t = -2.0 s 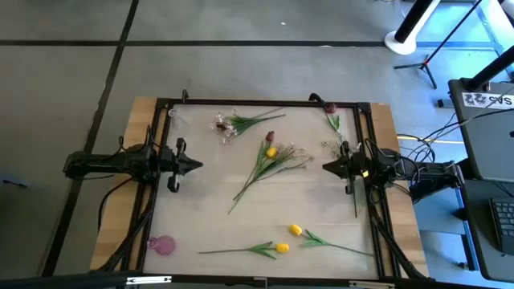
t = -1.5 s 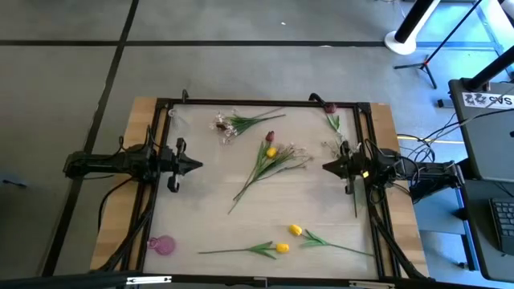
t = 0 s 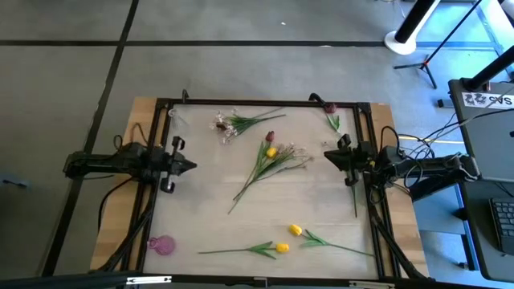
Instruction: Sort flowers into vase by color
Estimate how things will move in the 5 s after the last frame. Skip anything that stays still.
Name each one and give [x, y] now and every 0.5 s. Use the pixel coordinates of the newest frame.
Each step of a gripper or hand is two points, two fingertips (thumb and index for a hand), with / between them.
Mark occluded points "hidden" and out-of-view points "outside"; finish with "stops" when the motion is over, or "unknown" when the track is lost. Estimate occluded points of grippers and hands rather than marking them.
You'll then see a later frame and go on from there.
robot's left gripper: [195, 167]/[195, 167] [205, 160]/[205, 160] [217, 147]/[217, 147] [215, 140]/[215, 140] [235, 136]/[235, 136] [259, 130]/[259, 130] [263, 140]/[263, 140] [267, 151]/[267, 151] [271, 141]/[272, 142] [269, 139]/[273, 142] [267, 139]/[268, 140]
robot's right gripper: [323, 155]/[323, 154] [306, 158]/[306, 157] [288, 160]/[288, 159] [287, 169]/[287, 168] [287, 168]/[287, 166] [287, 168]/[287, 166] [287, 167]/[287, 166] [286, 157]/[286, 156] [284, 162]/[287, 152] stops

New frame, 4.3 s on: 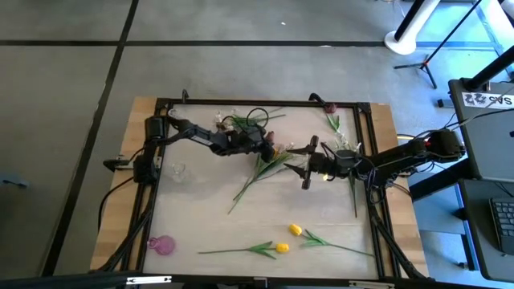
dark red tulip: [258, 163] [258, 163] [258, 161] [258, 161] [258, 161] [256, 157] [229, 140] [201, 123] [179, 110] [173, 100] [160, 76]
robot's left gripper: [270, 140]/[274, 143] [268, 140]/[271, 142] [269, 130]/[269, 130] [260, 137]/[262, 139] [263, 149]/[266, 153] [258, 145]/[258, 145] [229, 121]/[229, 121] [196, 120]/[197, 120] [180, 114]/[181, 114] [168, 99]/[168, 99] [162, 73]/[163, 73]
robot's right gripper: [283, 164]/[286, 151] [283, 164]/[286, 151] [283, 164]/[285, 152] [283, 164]/[285, 152] [283, 164]/[286, 152] [283, 164]/[286, 152] [283, 164]/[285, 152] [283, 164]/[286, 152] [282, 166]/[284, 154] [258, 175]/[259, 162] [257, 175]/[258, 162]

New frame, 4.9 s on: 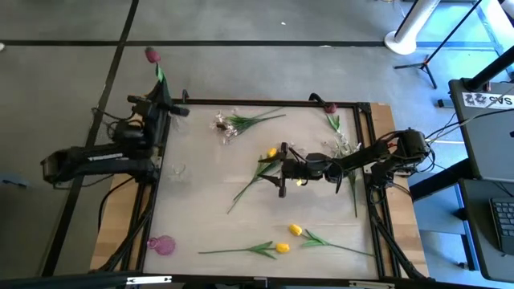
dark red tulip: [161, 78] [156, 71] [161, 68] [160, 67] [167, 75] [168, 86] [168, 90] [168, 94] stops
hand on the right: outside outside outside outside outside outside outside outside [283, 287]/[290, 278] [288, 279]/[296, 267] [290, 278]/[299, 266]
robot's left gripper: [164, 76]/[164, 77] [156, 66]/[156, 66] [161, 64]/[162, 64] [161, 63]/[161, 63] [167, 72]/[168, 72] [167, 83]/[172, 84] [164, 94]/[172, 94] [180, 111]/[188, 113] [213, 166]/[213, 175] [213, 172]/[212, 181] [213, 173]/[213, 182]
robot's right gripper: [257, 175]/[258, 162] [257, 176]/[258, 164] [257, 176]/[258, 164] [257, 177]/[258, 164] [258, 177]/[258, 165] [258, 178]/[259, 165] [258, 178]/[258, 166] [250, 168]/[251, 156] [258, 120]/[262, 110] [261, 117]/[263, 109] [261, 122]/[263, 114]

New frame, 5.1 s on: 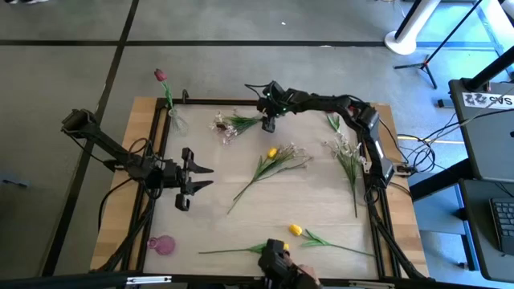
dark red tulip: [244, 120] [244, 120] [246, 123] [245, 122] [245, 120] [271, 120] hidden [296, 137] stops
white flower bunch: [239, 124] [239, 125] [239, 128] [240, 127] [240, 126] [259, 131] stops
hand on the right: [291, 278]/[300, 267] [301, 281]/[312, 270] [292, 286]/[298, 275] [297, 283]/[304, 274] [302, 281]/[311, 272] outside outside outside outside outside outside
robot's right gripper: [261, 120]/[263, 111] [274, 128]/[275, 120] [276, 138]/[277, 129] [275, 124]/[277, 116] [279, 124]/[279, 123] [299, 117]/[299, 117] [300, 108]/[300, 108] [287, 128]/[287, 125] [291, 135]/[294, 128] [288, 130]/[290, 125] [284, 135]/[287, 128]

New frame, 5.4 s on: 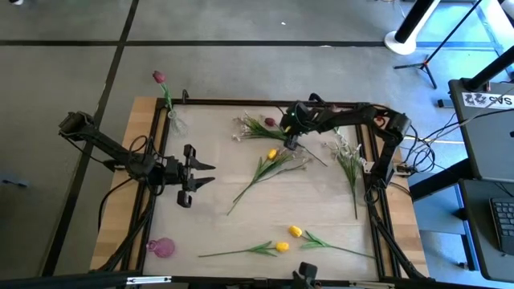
dark red tulip: [292, 138] [277, 139] [262, 140] [252, 147] [243, 156] [237, 160] [235, 158] [224, 148] [199, 126] [174, 104] [158, 91]
robot's left gripper: [215, 169]/[214, 179] [215, 169]/[215, 179] [223, 162]/[223, 175] [229, 151]/[229, 166] [230, 149]/[230, 165] [242, 148]/[243, 163] [238, 144]/[241, 157] [239, 148]/[239, 148] [210, 112]/[210, 112] [164, 85]/[165, 85] [159, 81]/[159, 81]
robot's right gripper: [285, 133]/[286, 131] [278, 111]/[278, 110] [251, 132]/[251, 132] [236, 154]/[236, 154] [233, 154]/[233, 154] [230, 155]/[230, 155] [230, 151]/[230, 151] [230, 150]/[230, 148] [247, 162]/[247, 143] [259, 200]/[256, 182] [258, 195]/[257, 178]

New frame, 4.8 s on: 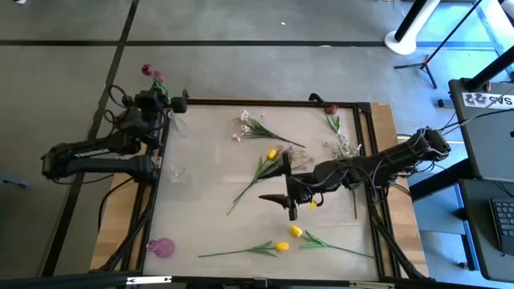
dark red tulip: [159, 91] [156, 90] [149, 86] [168, 92] [170, 89] [157, 77] [157, 89] [159, 96] [163, 97] stops
robot's left gripper: [158, 81]/[159, 81] [155, 81]/[156, 81] [146, 78]/[147, 78] [170, 83]/[171, 83] [171, 77]/[172, 77] [158, 75]/[159, 75] [153, 77]/[154, 77] [157, 93]/[164, 93] [165, 110]/[172, 112] [185, 129]/[188, 133] [210, 151]/[210, 157]
robot's right gripper: [258, 197]/[257, 179] [258, 195]/[257, 177] [258, 195]/[257, 177] [258, 195]/[257, 177] [258, 194]/[256, 177] [258, 195]/[257, 177] [258, 195]/[257, 177] [260, 191]/[259, 174] [262, 188]/[262, 172] [294, 158]/[298, 145] [319, 109]/[329, 103]

